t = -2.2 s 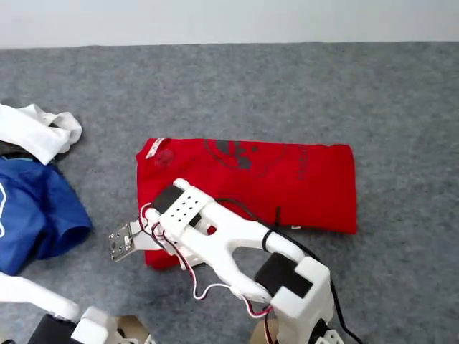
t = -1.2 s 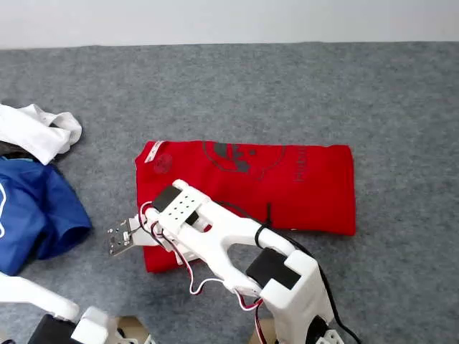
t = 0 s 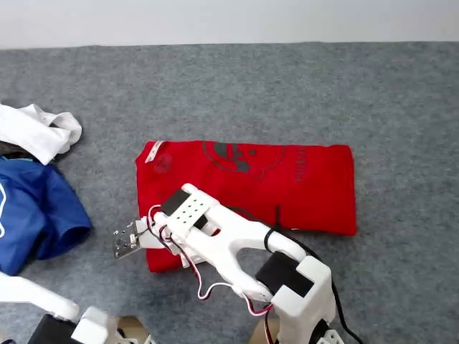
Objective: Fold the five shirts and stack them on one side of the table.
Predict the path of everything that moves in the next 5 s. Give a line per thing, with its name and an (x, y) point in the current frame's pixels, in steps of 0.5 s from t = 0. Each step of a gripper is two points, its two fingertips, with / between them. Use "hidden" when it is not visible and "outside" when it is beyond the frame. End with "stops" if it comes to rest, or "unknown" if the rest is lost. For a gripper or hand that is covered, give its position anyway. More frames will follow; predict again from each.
red t-shirt: (235, 196) (235, 196) (235, 196) (237, 194) (239, 192) (239, 192) (237, 193) (239, 191) stops
right gripper: (203, 256)/(199, 243) (204, 252)/(202, 247) (204, 249)/(203, 244) (209, 222)/(207, 218) (204, 201)/(203, 196) (194, 203)/(193, 199) (187, 215)/(185, 211) (194, 198)/(194, 194) (202, 183)/(202, 179) (208, 177)/(209, 172) (213, 177)/(215, 171)

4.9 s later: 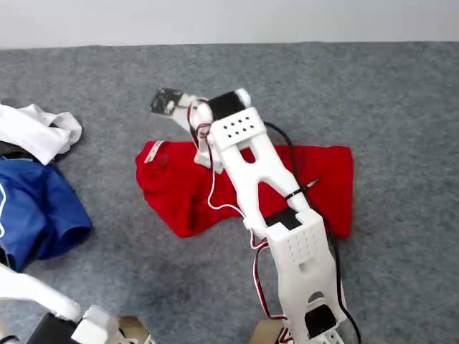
red t-shirt: (242, 188) (238, 193) (235, 196) stops
left gripper: outside outside outside outside (44, 202)/(37, 195) (118, 183)/(110, 175) (151, 193)/(136, 176) (148, 183)/(135, 171) (141, 200)/(133, 181) (140, 209)/(130, 188) (128, 196)/(119, 181)
right gripper: (213, 172)/(214, 167) (214, 197)/(215, 188) (216, 226)/(217, 213) (228, 223)/(230, 211) (243, 191)/(249, 183) (260, 183)/(265, 176) (317, 199)/(326, 192) (330, 214)/(339, 206) (325, 213)/(334, 206) (319, 213)/(328, 206) (296, 206)/(306, 199)

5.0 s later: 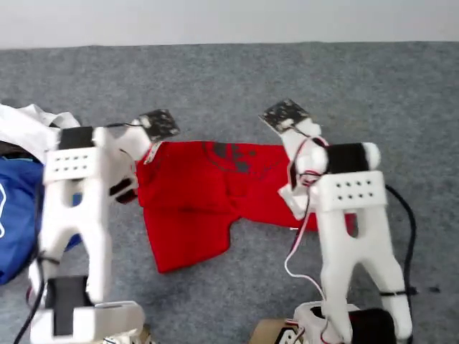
left gripper: (128, 196)/(119, 181) (61, 192)/(54, 184) (47, 199)/(42, 191) (48, 201)/(42, 194) (49, 203)/(43, 197) (55, 205)/(48, 198) (56, 205)/(49, 199) (39, 215)/(32, 209) outside outside outside
right gripper: (296, 206)/(306, 199) (250, 208)/(260, 199) (241, 213)/(252, 203) (264, 196)/(276, 188) (288, 180)/(299, 174) (292, 161)/(303, 157) (303, 157)/(314, 153) (292, 162)/(303, 156) (268, 193)/(275, 183) (243, 229)/(245, 216) (221, 258)/(220, 243)

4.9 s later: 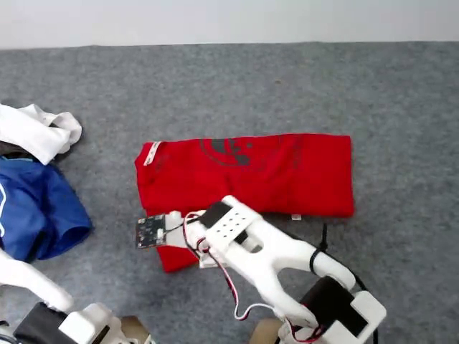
red t-shirt: (234, 188) (234, 187) (235, 186) (238, 183) (241, 179) (245, 176) stops
right gripper: (222, 259)/(222, 243) (215, 256)/(214, 244) (207, 253)/(206, 246) (207, 231)/(206, 225) (206, 210)/(205, 205) (205, 188)/(205, 184) (217, 183)/(217, 178) (212, 180)/(214, 175) (209, 176)/(214, 167) (217, 184)/(224, 173) (232, 180)/(239, 169)

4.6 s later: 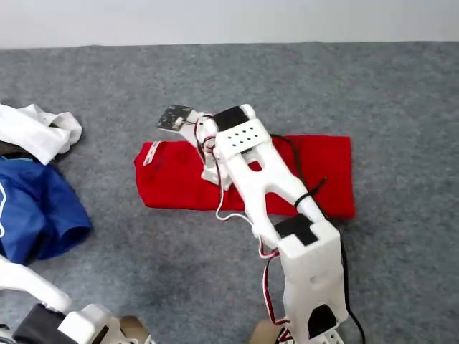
red t-shirt: (245, 175) (245, 175) (245, 175) (245, 175) (245, 175) (245, 175) (245, 175) (245, 175) (245, 175) (263, 178) (264, 179)
left gripper: outside outside (20, 216)/(14, 211) (36, 208)/(29, 202) (63, 193)/(55, 188) (74, 188)/(66, 182) stops
right gripper: (219, 186)/(226, 175) (236, 178)/(243, 168) (252, 170)/(259, 161) (274, 166)/(285, 160) (300, 166)/(317, 163) (320, 164)/(340, 164) (326, 168)/(348, 168) (329, 171)/(345, 172) (333, 171)/(339, 171) (350, 173)/(355, 174) (333, 169)/(338, 169)

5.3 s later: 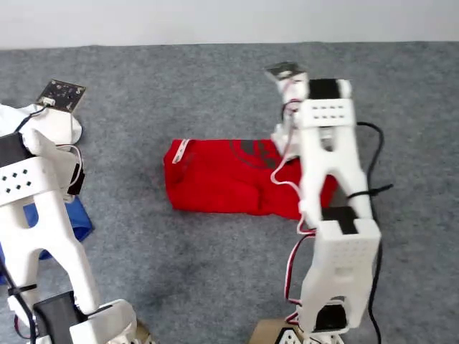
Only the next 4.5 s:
red t-shirt: (251, 178) (234, 176) (228, 176) (222, 175) stops
left gripper: (74, 188)/(67, 182) (74, 188)/(67, 182) (78, 192)/(71, 186) (82, 196)/(74, 190) (83, 198)/(76, 192) (83, 198)/(76, 192) (83, 198)/(76, 192) (83, 198)/(76, 192) (78, 197)/(71, 192) (73, 200)/(66, 195)
right gripper: (292, 161)/(296, 160) (236, 166)/(240, 163) (217, 169)/(220, 165) (198, 172)/(201, 168) (186, 171)/(192, 163) (210, 170)/(218, 160) (226, 184)/(233, 173) (208, 194)/(213, 182) (228, 177)/(235, 168) (257, 178)/(267, 171)

